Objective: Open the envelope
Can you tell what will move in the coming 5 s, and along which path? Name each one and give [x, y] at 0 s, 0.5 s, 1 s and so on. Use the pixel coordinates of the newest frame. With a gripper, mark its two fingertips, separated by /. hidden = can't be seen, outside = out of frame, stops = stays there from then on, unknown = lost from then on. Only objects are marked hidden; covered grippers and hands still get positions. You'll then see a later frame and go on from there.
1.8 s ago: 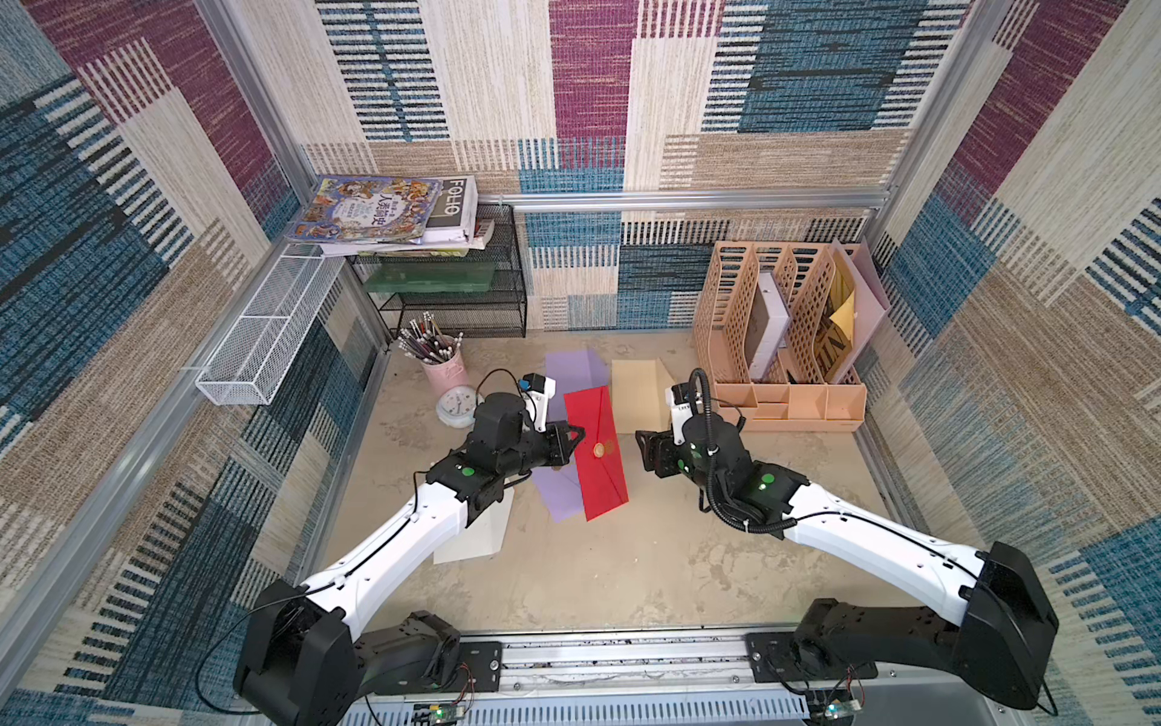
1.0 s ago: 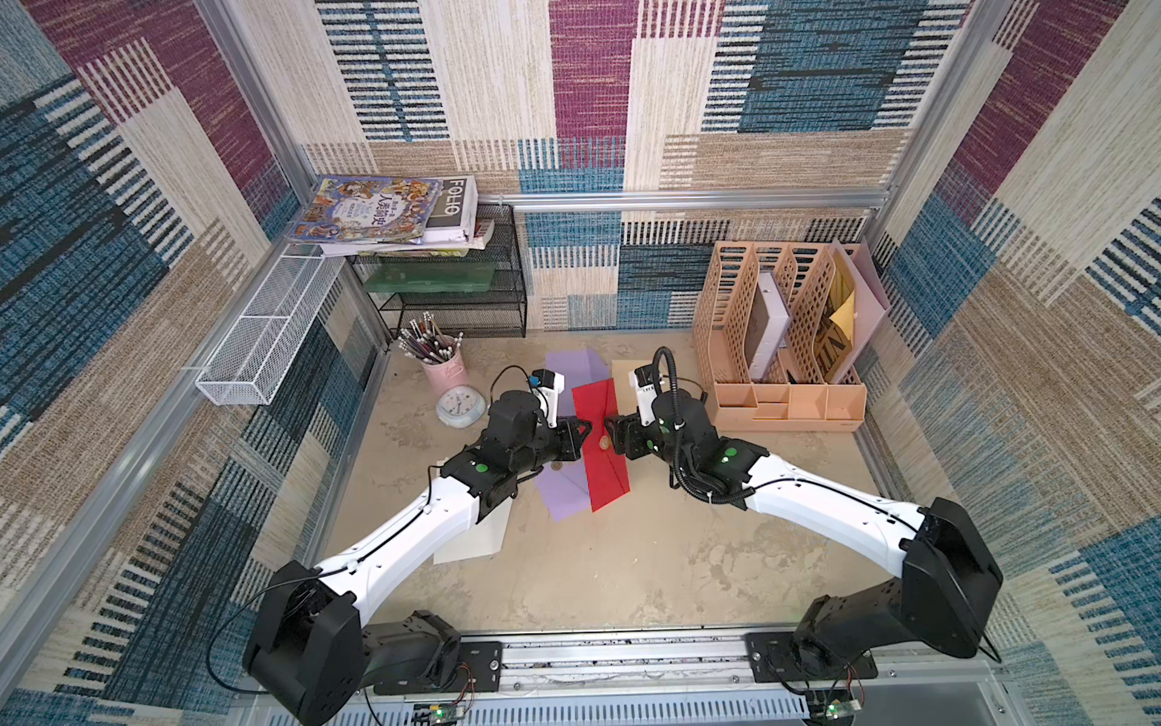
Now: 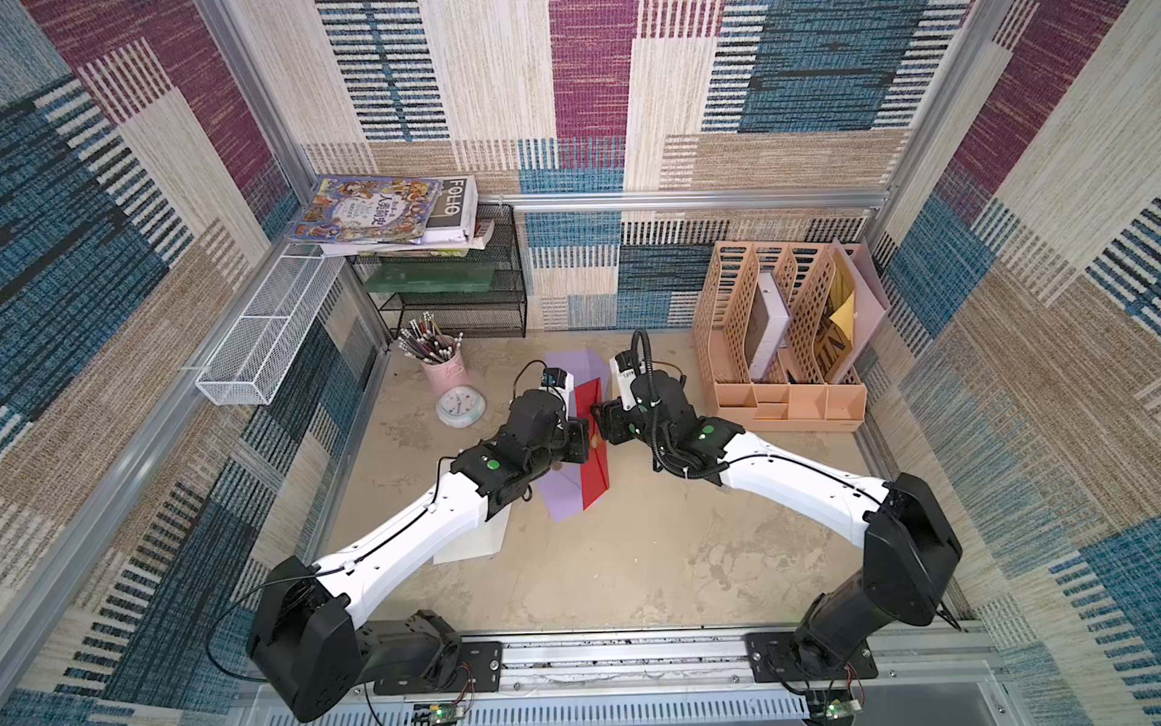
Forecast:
robot's right gripper: [591, 408]/[617, 401] [586, 406]/[598, 402] [591, 402]/[595, 401] [595, 401]/[599, 399] [590, 403]/[604, 399] [584, 414]/[598, 408] [588, 416]/[601, 412] [595, 421]/[604, 419] [601, 423]/[602, 423] stops

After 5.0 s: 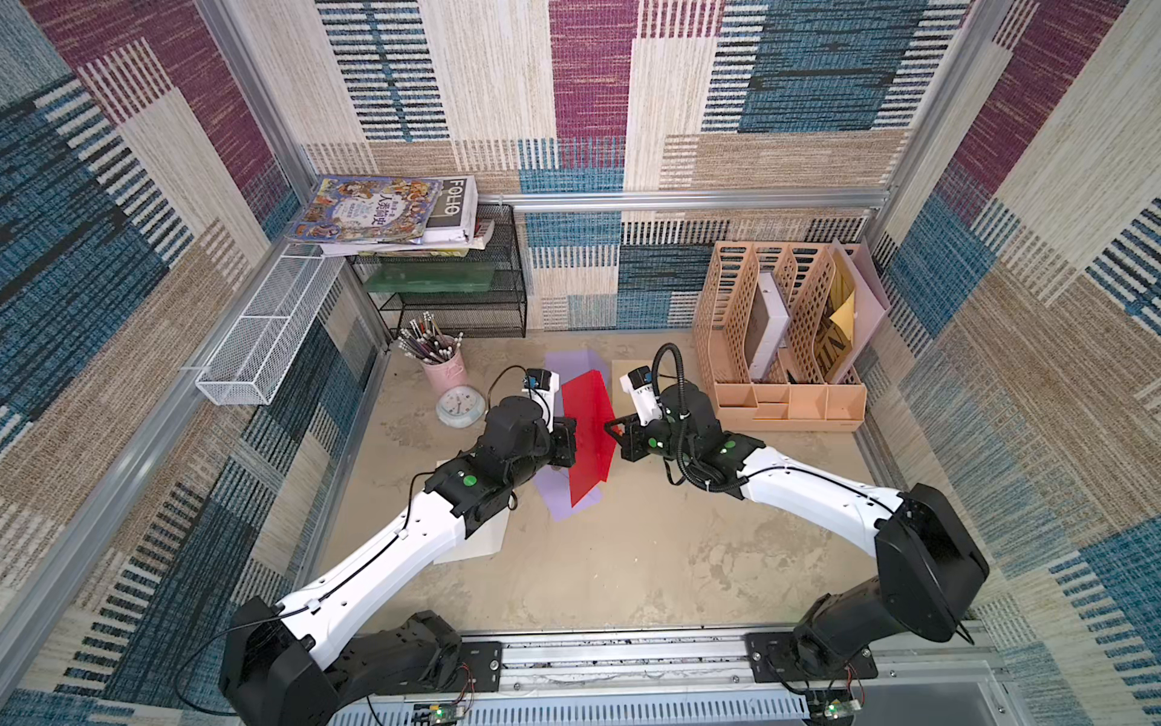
red envelope: [588, 436] [581, 434] [583, 430] [590, 432] [595, 434] [595, 432] [588, 427] [651, 454] [680, 496] [698, 499] [698, 499]
robot's left gripper: [574, 420]/[575, 420] [564, 419]/[566, 419] [549, 421]/[572, 420] [560, 415]/[583, 414] [574, 414]/[594, 413] [577, 413]/[596, 411] [552, 410]/[580, 408] [547, 412]/[574, 410] [554, 412]/[580, 410] stops
robot's right gripper: [605, 426]/[605, 425] [606, 427]/[606, 427] [609, 431]/[610, 431] [602, 436]/[603, 436] [596, 433]/[596, 433] [594, 429]/[594, 429] [611, 426]/[611, 426] [668, 452]/[668, 452] [711, 496]/[712, 496] [726, 493]/[744, 501] [747, 468]/[771, 477]

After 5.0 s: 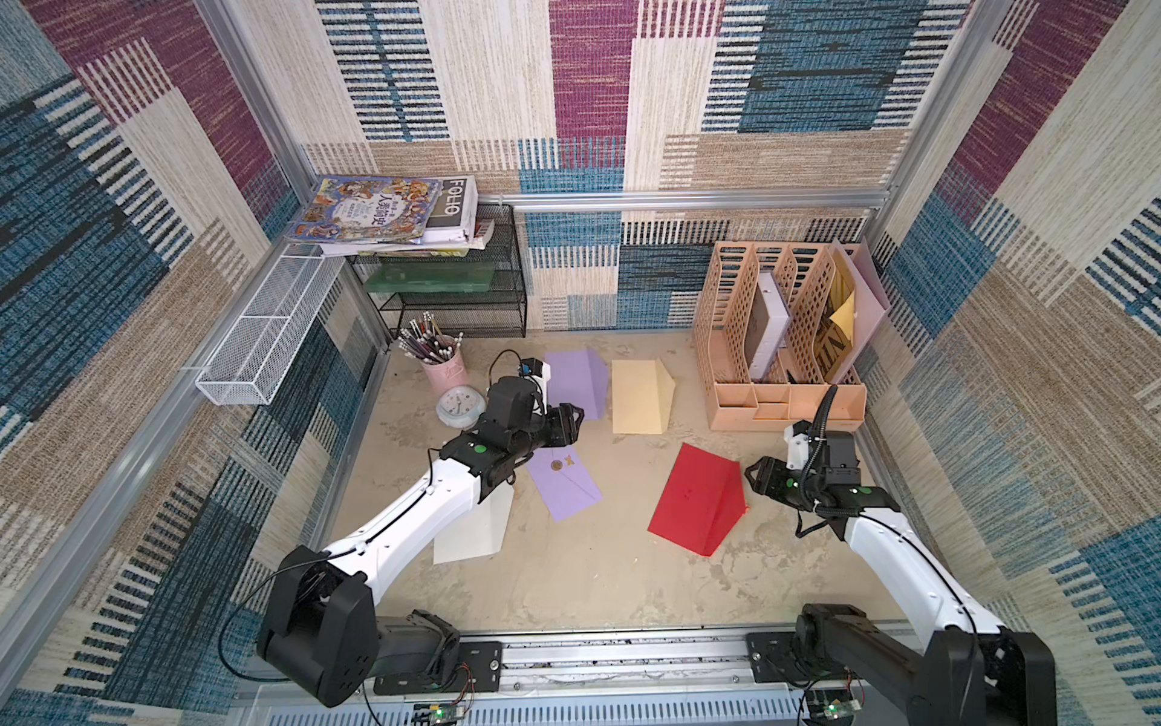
purple envelope with gold seal: [561, 474] [561, 474] [561, 474] [560, 473] [557, 473] [561, 483] [573, 502] [582, 513] stops
robot's left gripper: [557, 414]/[583, 412] [549, 423]/[575, 420] [539, 458]/[562, 450] [530, 429]/[550, 417] [540, 421]/[557, 410] [539, 430]/[555, 419] [549, 438]/[564, 427] [554, 420]/[571, 411] [559, 476]/[579, 468] [555, 513]/[575, 503] [554, 523]/[573, 512]
robot's right gripper: [746, 471]/[769, 481] [720, 455]/[741, 460] [630, 437]/[645, 436] [580, 466]/[593, 462] [570, 489]/[581, 485] [572, 505]/[582, 500] [587, 529]/[598, 523] [595, 529]/[609, 521] [617, 471]/[629, 470] [610, 483]/[620, 483] [589, 462]/[598, 462]

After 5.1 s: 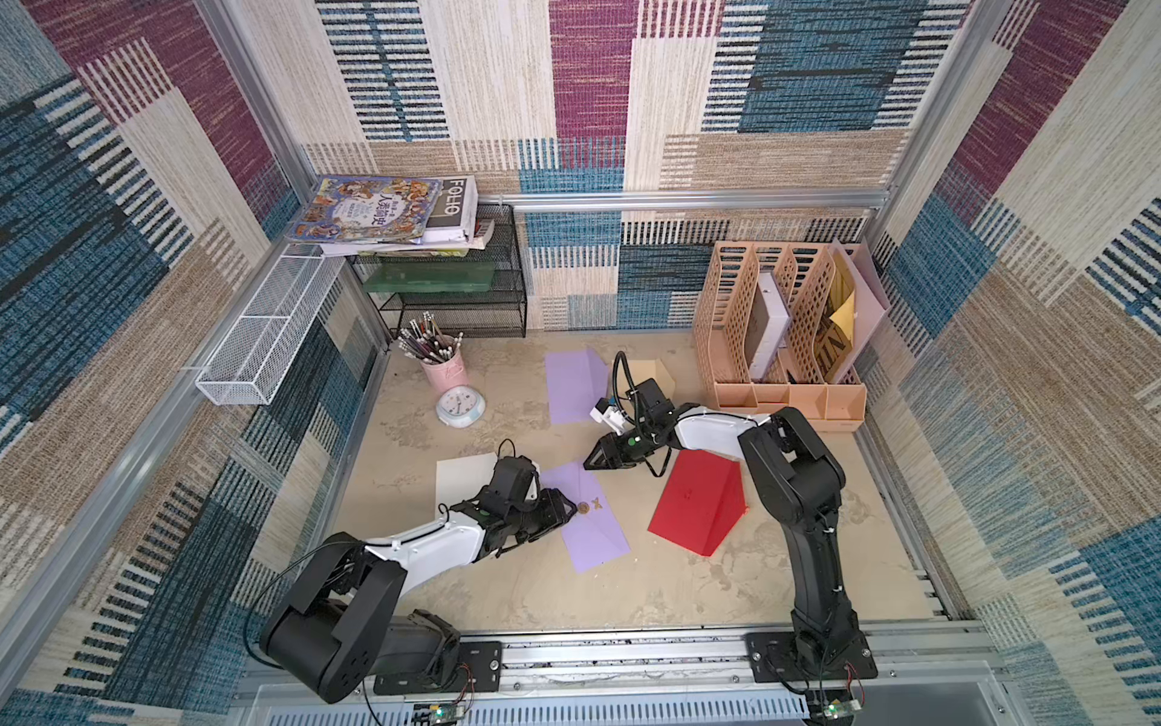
robot's left gripper: [556, 520]/[575, 509] [559, 517]/[578, 507] [561, 516]/[580, 506] [557, 518]/[576, 507] [563, 513]/[581, 503] [566, 508]/[584, 498] [569, 509]/[586, 499] [569, 509]/[587, 499] [575, 506]/[592, 497] [572, 509]/[589, 499] [565, 509]/[583, 498]
robot's right gripper: [585, 465]/[594, 465] [582, 468]/[592, 467] [575, 470]/[583, 470] [615, 499]/[627, 498] [619, 516]/[631, 515] [609, 520]/[619, 521] [611, 488]/[622, 489] [617, 479]/[628, 481] [607, 485]/[616, 488] [609, 485]/[620, 488] [619, 485]/[631, 488]

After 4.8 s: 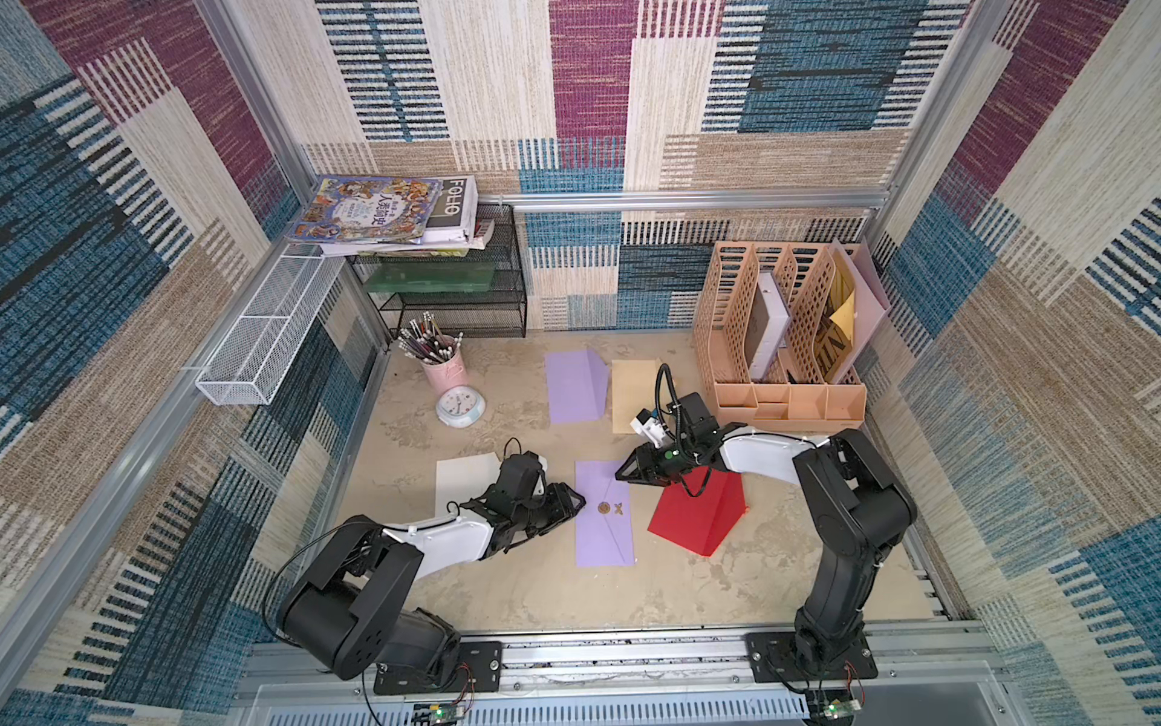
robot's left gripper: [567, 512]/[585, 501] [568, 502]/[587, 492] [582, 470]/[601, 463] stops
robot's right gripper: [615, 477]/[626, 480] [633, 515]/[646, 518] [627, 528]/[640, 532] [631, 525]/[645, 528] [655, 516]/[669, 520] [648, 499]/[662, 500] [628, 538]/[644, 542] [616, 533]/[631, 541] [619, 518]/[632, 527] [629, 529]/[642, 540] [612, 527]/[624, 538]

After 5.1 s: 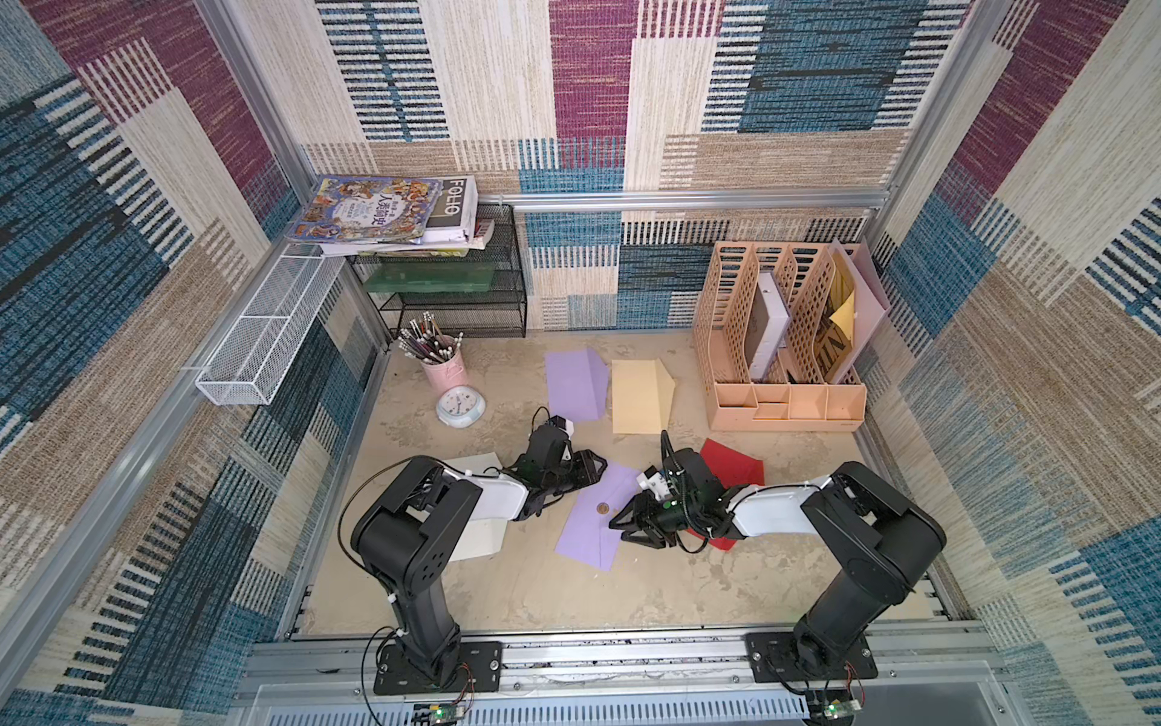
robot's left gripper: [587, 477]/[604, 471] [590, 477]/[606, 471] [575, 479]/[594, 474] [550, 508]/[572, 502] [556, 520]/[576, 513] stops
robot's right gripper: [612, 525]/[624, 537] [607, 509]/[619, 520] [615, 491]/[630, 499] [619, 518]/[636, 524] [602, 510]/[618, 516] [599, 498]/[614, 505] [600, 490]/[615, 498] [595, 480]/[609, 487] [607, 505]/[623, 510] [599, 512]/[614, 517] [597, 506]/[613, 513]

